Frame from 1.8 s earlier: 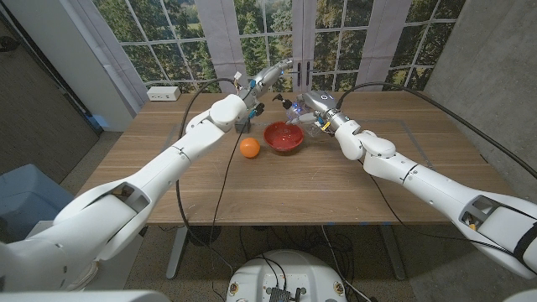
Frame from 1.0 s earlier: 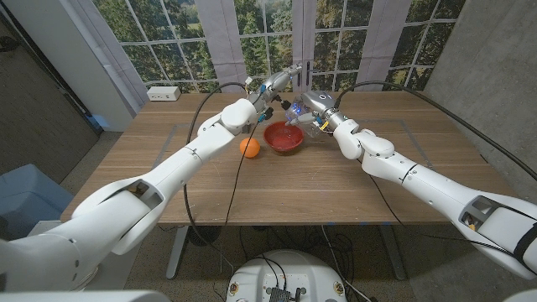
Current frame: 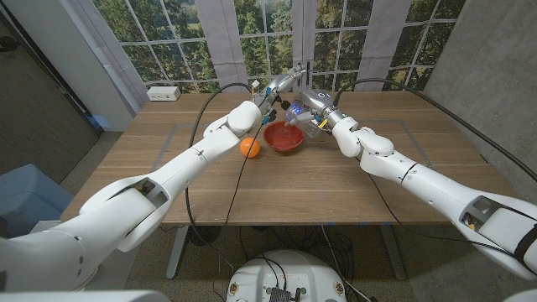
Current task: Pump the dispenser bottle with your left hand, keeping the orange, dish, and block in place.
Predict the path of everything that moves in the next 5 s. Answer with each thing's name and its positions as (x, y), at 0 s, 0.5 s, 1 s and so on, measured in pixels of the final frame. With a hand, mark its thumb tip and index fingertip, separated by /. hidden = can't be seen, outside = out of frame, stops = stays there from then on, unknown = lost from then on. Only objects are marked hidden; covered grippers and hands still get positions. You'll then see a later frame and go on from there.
clear pump dispenser bottle: (302, 121) (302, 121) (302, 121) (300, 122) (300, 121) (300, 121) (300, 123) (305, 136) stops
left robot hand: (297, 80)/(306, 68) (294, 78)/(303, 66) (290, 76)/(300, 64) (287, 73)/(297, 61) (292, 76)/(303, 64) (296, 78)/(307, 66) (299, 79)/(310, 66) (304, 87)/(314, 76) (300, 84)/(310, 71) (290, 78)/(300, 65) (278, 71)/(288, 58)
right robot hand: (285, 124)/(295, 101) (285, 125)/(295, 101) (284, 125)/(295, 102) (283, 126)/(294, 102) (282, 126)/(293, 102) (283, 126)/(292, 102) (282, 126)/(291, 102) (289, 112)/(287, 107) (289, 112)/(288, 106) stops

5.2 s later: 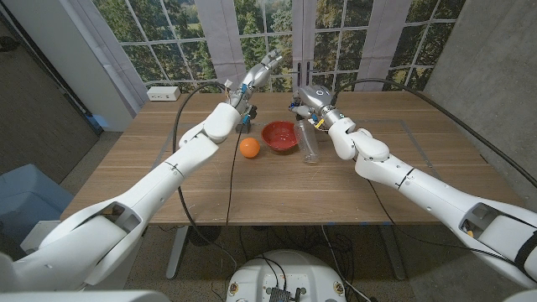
clear pump dispenser bottle: (305, 136) (308, 131) (311, 125) (318, 123) (330, 124) (336, 127) (337, 130) (335, 133) (334, 135) stops
left robot hand: (273, 69)/(283, 55) (258, 74)/(268, 60) (245, 81)/(253, 68) (235, 85)/(242, 73) (230, 90)/(236, 76) (225, 93)/(230, 81) (223, 95)/(227, 82) (221, 94)/(225, 81) stops
right robot hand: (292, 109)/(291, 104) (298, 106)/(298, 99) (307, 101)/(307, 94) (321, 98)/(321, 92) (334, 99)/(334, 94) (340, 103)/(340, 98) (340, 106)/(343, 98) (334, 110)/(348, 94) (329, 113)/(350, 92) (328, 115)/(338, 101) (328, 116)/(326, 109)

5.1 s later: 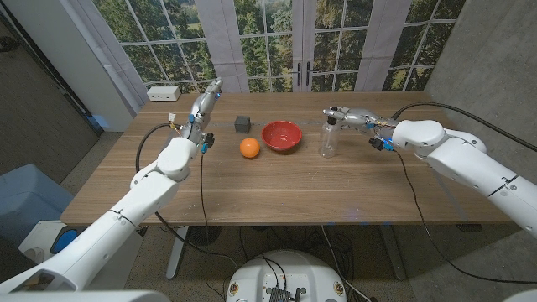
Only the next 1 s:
right robot hand: (328, 117)/(324, 111) (335, 113)/(332, 103) (341, 110)/(340, 95)

